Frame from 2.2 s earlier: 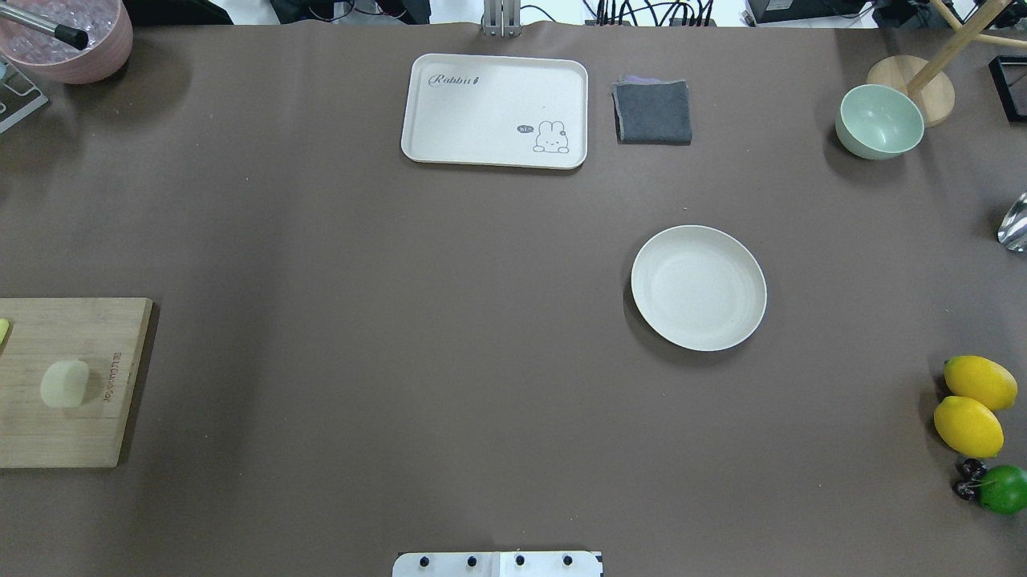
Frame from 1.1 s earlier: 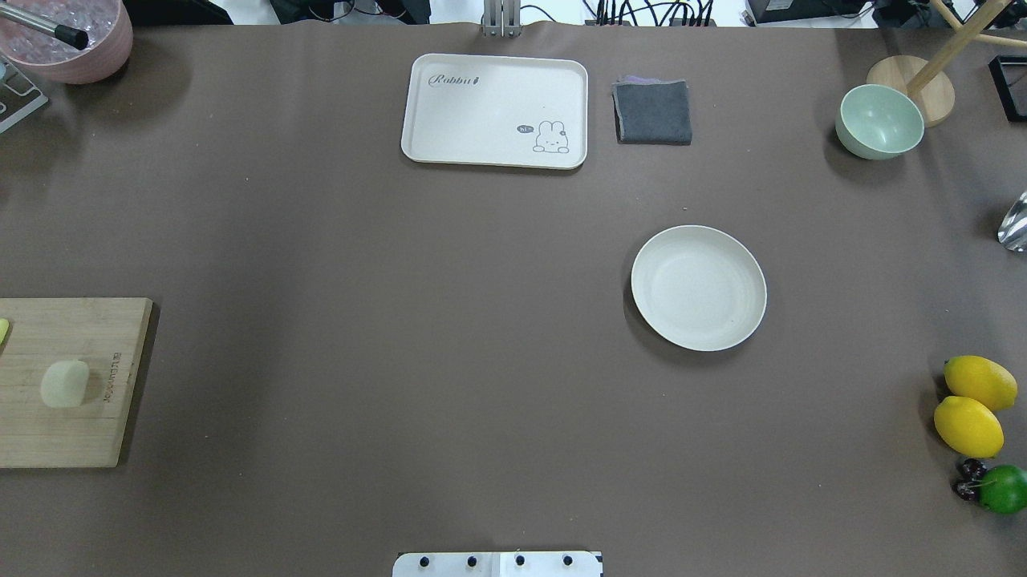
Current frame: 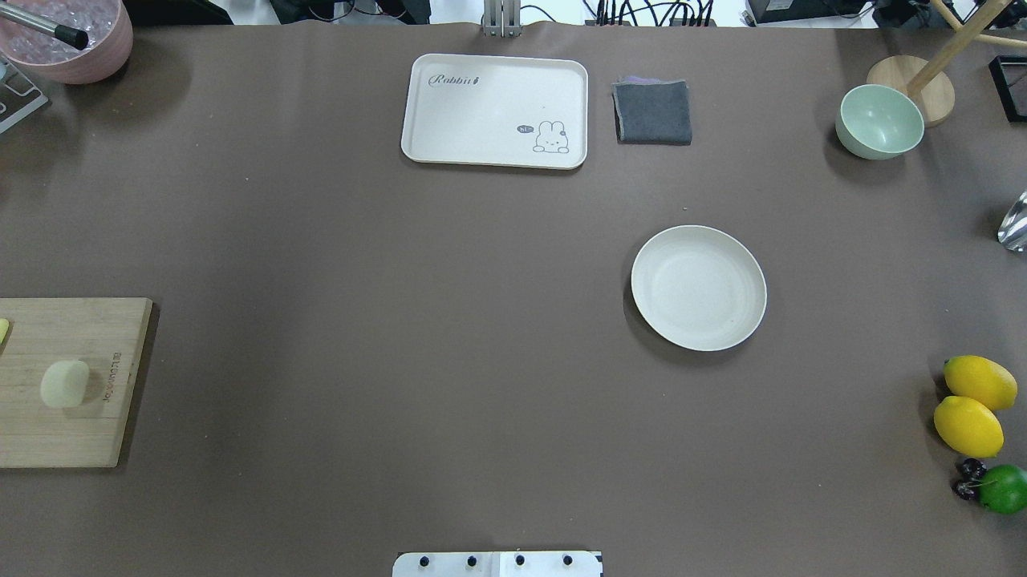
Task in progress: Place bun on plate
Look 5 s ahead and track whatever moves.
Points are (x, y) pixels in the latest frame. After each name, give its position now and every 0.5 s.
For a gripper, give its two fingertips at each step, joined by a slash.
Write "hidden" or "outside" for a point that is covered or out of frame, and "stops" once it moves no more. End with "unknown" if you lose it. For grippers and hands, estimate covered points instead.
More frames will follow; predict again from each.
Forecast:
round white plate: (698, 287) (698, 287) (698, 287) (698, 287) (698, 287) (692, 288) (616, 296) (539, 305) (468, 313) (456, 324) (458, 325)
robot's left gripper: outside outside outside/(7, 218) outside/(6, 218) outside/(4, 219) outside/(2, 221) outside outside outside outside outside/(34, 270)
robot's right gripper: outside outside (945, 259)/(1003, 268) (825, 269)/(874, 274) (756, 287)/(794, 292) (736, 303)/(761, 307) (716, 302)/(718, 302) (615, 310)/(617, 311) (532, 332)/(534, 333) (513, 321)/(546, 334) (553, 273)/(611, 293)

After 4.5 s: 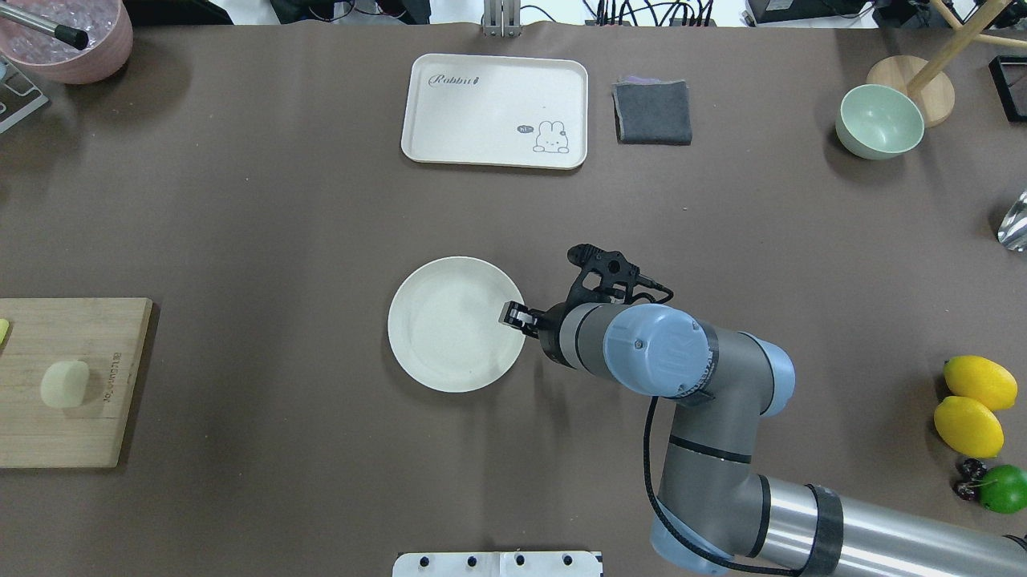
pale steamed bun: (66, 383) (66, 383) (66, 383) (66, 383) (66, 383) (104, 367) (225, 323) (369, 298) (447, 309) (465, 331) (465, 332)
robot's left gripper: outside outside/(36, 272) (25, 336)/(82, 342) (33, 369)/(89, 378) (61, 378)/(86, 383) (104, 366)/(115, 368) (226, 312)/(236, 312) (378, 295)/(390, 294) (447, 307)/(459, 306) (454, 326)/(482, 324) (429, 300)/(489, 294)
robot's right gripper: (514, 320)/(547, 333) (555, 272)/(613, 291) (672, 228)/(735, 241) (717, 215)/(780, 226) (725, 213)/(787, 224) (753, 209)/(817, 217) (888, 208)/(953, 209) outside outside outside outside

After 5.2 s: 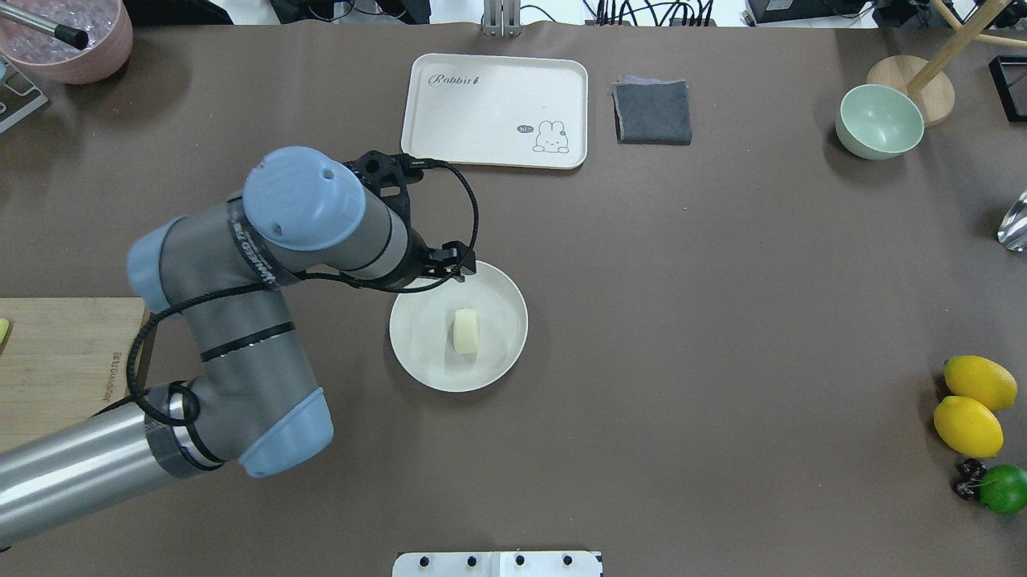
robot's left gripper: (397, 281)/(460, 275) (259, 217)/(331, 221) (30, 144)/(106, 169) outside outside outside outside outside stops

